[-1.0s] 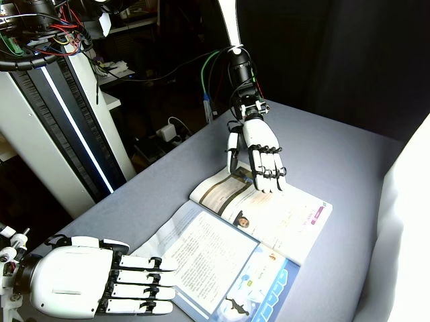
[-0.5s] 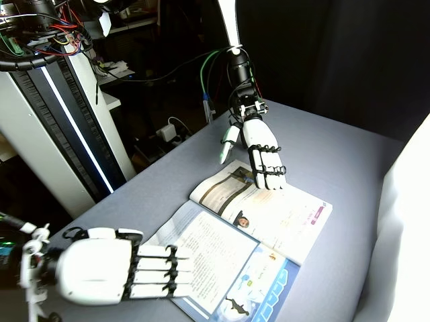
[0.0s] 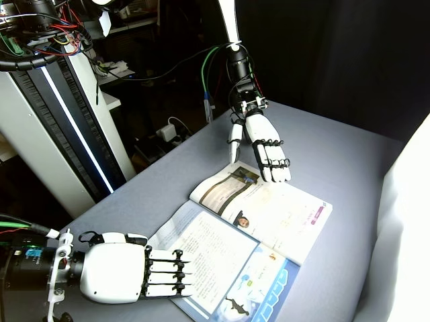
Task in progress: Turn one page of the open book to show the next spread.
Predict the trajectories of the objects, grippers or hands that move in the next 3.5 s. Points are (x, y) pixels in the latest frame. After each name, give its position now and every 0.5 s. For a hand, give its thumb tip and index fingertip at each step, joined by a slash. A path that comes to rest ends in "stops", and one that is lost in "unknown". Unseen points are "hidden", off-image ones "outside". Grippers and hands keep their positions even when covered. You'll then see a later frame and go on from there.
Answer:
printed book page: (216, 267) (230, 252) (243, 236) (252, 225) (257, 215) (261, 208) (260, 210) (258, 211)
left white robot hand: (150, 248)/(191, 257) (166, 235)/(207, 240) (182, 221)/(223, 223) (184, 194)/(227, 185) (178, 157)/(224, 132) (169, 134)/(218, 99) (149, 167)/(208, 152) (140, 198)/(196, 204)
right white robot hand: (232, 163)/(267, 180) (235, 163)/(266, 180) (237, 162)/(265, 180) (237, 161)/(265, 178) (236, 158)/(267, 175) (236, 157)/(268, 172) (242, 156)/(274, 167) (247, 146)/(286, 150)

